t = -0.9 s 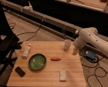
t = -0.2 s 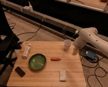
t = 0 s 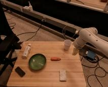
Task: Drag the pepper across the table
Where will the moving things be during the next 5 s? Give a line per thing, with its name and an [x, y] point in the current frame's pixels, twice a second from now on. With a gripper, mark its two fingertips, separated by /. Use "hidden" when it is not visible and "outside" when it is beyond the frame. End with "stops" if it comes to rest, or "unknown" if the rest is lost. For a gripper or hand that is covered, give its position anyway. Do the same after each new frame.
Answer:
red pepper: [56, 59] [56, 59] [56, 59] [56, 59] [56, 59] [56, 59] [56, 59] [56, 60] [56, 60] [58, 59] [62, 58]
robot's right gripper: [73, 55]/[73, 45] [73, 55]/[73, 45] [73, 55]/[72, 45] [68, 56]/[68, 46] [65, 58]/[64, 48] [60, 61]/[58, 51] [56, 63]/[55, 54] [54, 62]/[53, 57] [54, 60]/[54, 59] [55, 59]/[55, 58] [60, 57]/[60, 57]

